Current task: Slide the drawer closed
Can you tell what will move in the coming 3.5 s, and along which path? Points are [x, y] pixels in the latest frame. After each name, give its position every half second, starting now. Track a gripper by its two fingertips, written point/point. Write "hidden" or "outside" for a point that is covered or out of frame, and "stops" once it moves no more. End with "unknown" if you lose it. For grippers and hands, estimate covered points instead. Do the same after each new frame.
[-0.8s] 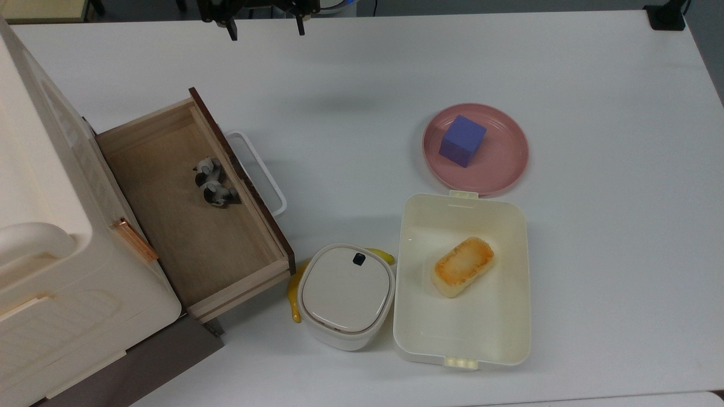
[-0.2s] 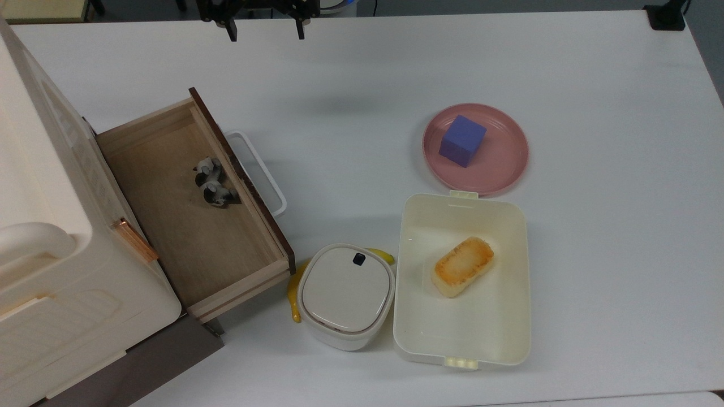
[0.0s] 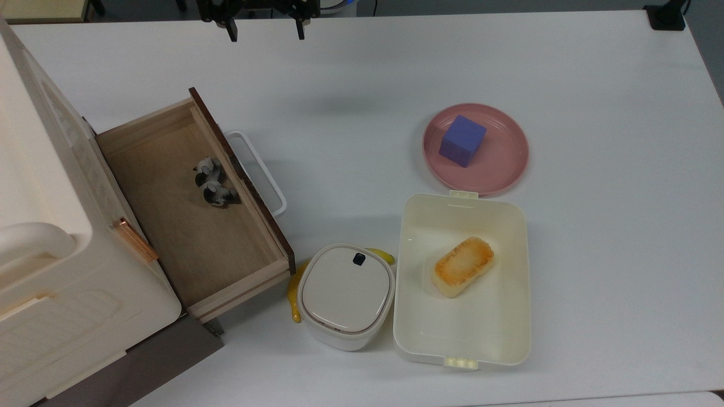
wooden drawer with white handle: [190, 203] [190, 203] [190, 203] [190, 203] [174, 210] [129, 230] [95, 245] [94, 245]
small grey and black plush toy: [214, 183] [214, 183] [214, 183] [214, 183] [197, 189] hidden hidden hidden
gripper: [239, 39]/[300, 37] [240, 41]/[299, 39] [263, 61]/[294, 68] [289, 144]/[297, 152] [273, 182]/[278, 188] [215, 207]/[219, 213] [181, 207]/[186, 215] [249, 140]/[284, 154]

